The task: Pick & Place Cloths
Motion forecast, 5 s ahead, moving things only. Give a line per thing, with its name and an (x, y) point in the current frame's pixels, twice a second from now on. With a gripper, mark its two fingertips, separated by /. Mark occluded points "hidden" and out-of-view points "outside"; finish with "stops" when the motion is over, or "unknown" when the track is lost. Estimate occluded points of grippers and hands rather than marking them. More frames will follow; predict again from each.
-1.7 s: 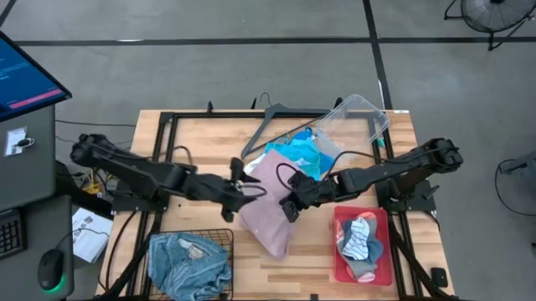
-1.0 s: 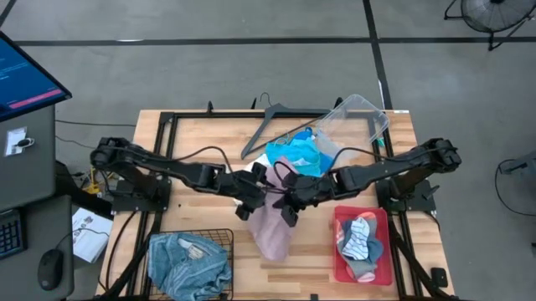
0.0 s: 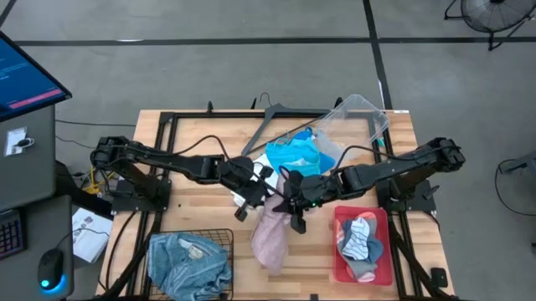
pink shirt: (271, 232) (274, 223) (269, 217) (264, 205) (263, 188) (258, 178) (271, 177) (261, 181) (251, 186) (241, 190) (216, 221)
robot's left gripper: (275, 209)/(275, 210) (275, 208)/(274, 209) (275, 206)/(274, 207) (271, 201)/(270, 202) (261, 173)/(259, 180) (251, 164)/(247, 185) (266, 162)/(264, 186) (277, 174)/(270, 196) (274, 179)/(272, 187) (239, 182)/(237, 190) (194, 226)/(191, 232)
robot's right gripper: (273, 207)/(274, 204) (282, 213)/(281, 200) (278, 209)/(277, 192) (268, 203)/(266, 190) (269, 188)/(269, 185) (264, 174)/(264, 171) (264, 170)/(264, 167) (262, 178)/(263, 175) (263, 180)/(263, 169) (281, 174)/(282, 157) (283, 170)/(284, 156)

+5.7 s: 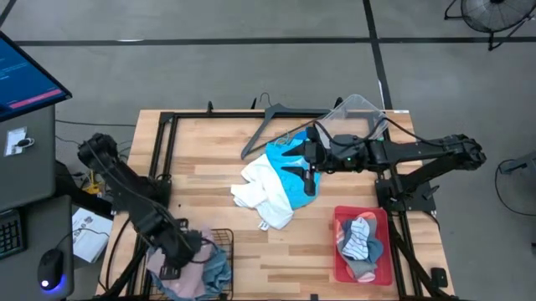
pink shirt: (182, 264) (183, 267) (191, 252) (198, 237) stops
turquoise cloth: (294, 168) (294, 168) (294, 168) (294, 168) (294, 168) (294, 168) (294, 168) (296, 168) (290, 162) (295, 136) (318, 108)
black wire basket: (188, 266) (185, 267) (188, 253) (191, 238) stops
denim garment: (189, 268) (187, 268) (190, 254) (193, 239) stops
robot's left gripper: (181, 258)/(180, 265) (183, 258)/(178, 264) (192, 238)/(186, 242) (201, 225)/(193, 232) (199, 226)/(187, 243) (214, 179)/(212, 201) (206, 164)/(205, 185) (207, 165)/(206, 187) (207, 165)/(206, 187) (208, 167)/(207, 188) (210, 170)/(209, 191)
robot's right gripper: (281, 167)/(283, 155) (282, 165)/(284, 153) (284, 165)/(286, 154) (285, 165)/(286, 154) (285, 166)/(286, 155) (286, 176)/(290, 165) (290, 176)/(293, 161) (294, 182)/(296, 171) (287, 169)/(287, 169) (307, 129)/(307, 129) (359, 78)/(359, 78)

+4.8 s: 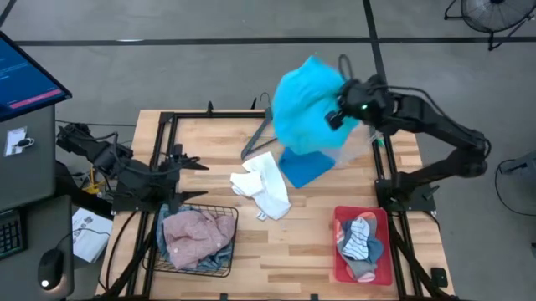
turquoise cloth: (312, 105) (328, 112) (345, 118) (349, 124) (346, 129) (342, 134) (342, 134) (343, 134) (342, 136) stops
robot's right gripper: (337, 94)/(337, 94) (383, 71)/(383, 71) (382, 93)/(382, 93) (356, 125)/(357, 125) (350, 130)/(350, 130) (346, 141)/(347, 141) (343, 140)/(351, 133) (328, 116)/(339, 109) (327, 127)/(332, 124) (342, 130)/(343, 130) (344, 142)/(345, 141)

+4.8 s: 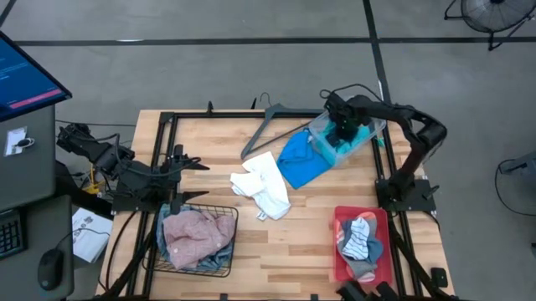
blue cloth: (302, 161) (301, 161) (301, 161) (301, 161) (301, 161) (301, 161) (300, 161) (294, 163) (286, 165) (279, 168) (303, 148)
robot's left gripper: (210, 169)/(210, 190) (210, 169)/(210, 190) (221, 161)/(224, 182) (272, 148)/(277, 165) (284, 144)/(290, 158) (281, 148)/(288, 161) (280, 160)/(282, 164) (282, 157)/(282, 157) (281, 150)/(281, 150) (281, 158)/(281, 158) (280, 154)/(280, 155)
robot's right gripper: (345, 137)/(346, 136) (341, 138)/(345, 134) (341, 129)/(353, 122) (340, 134)/(350, 126) (338, 138)/(348, 129) (338, 138)/(348, 129) (337, 140)/(347, 130) (333, 148)/(341, 137) (306, 163)/(307, 145) (280, 166)/(281, 150) (285, 151)/(285, 149)

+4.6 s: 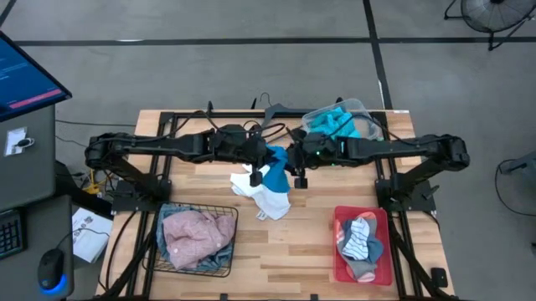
blue cloth: (277, 168) (310, 143) (343, 118) (338, 122) (333, 126) stops
white cloth: (263, 186) (263, 186) (263, 186) (263, 186) (263, 186) (263, 186) (262, 188) (269, 169) (267, 161) (288, 145) (316, 125)
robot's left gripper: (281, 158)/(281, 158) (277, 153)/(278, 156) (274, 150)/(275, 161) (273, 150)/(275, 161) (264, 153)/(267, 167) (266, 166)/(269, 178) (265, 178)/(266, 182) (272, 159)/(272, 159) (270, 157)/(270, 157) (271, 154)/(271, 155) (267, 147)/(269, 160)
robot's right gripper: (278, 166)/(278, 155) (293, 142)/(293, 140) (349, 113)/(350, 113) (342, 130)/(347, 127) (334, 132)/(349, 125) (335, 129)/(350, 122) (332, 133)/(346, 124) (300, 157)/(304, 139) (269, 166)/(270, 147) (266, 160)/(266, 159) (329, 115)/(330, 115)

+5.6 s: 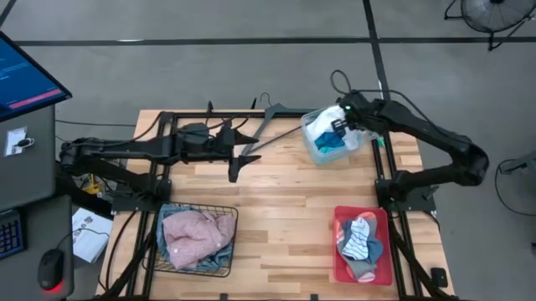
robot's left gripper: (259, 141)/(262, 155) (257, 142)/(260, 155) (257, 143)/(259, 156) (254, 141)/(256, 155) (217, 141)/(216, 152) (211, 171)/(211, 171) (194, 175)/(194, 175) (202, 197)/(202, 197) (204, 202)/(204, 202) stops
robot's right gripper: (351, 117)/(351, 117) (333, 133)/(334, 133) (328, 139)/(333, 138) (329, 124)/(341, 120) (337, 112)/(348, 105) (335, 151)/(335, 151) (339, 164)/(339, 163) (335, 172)/(335, 172) (333, 166)/(333, 166) stops

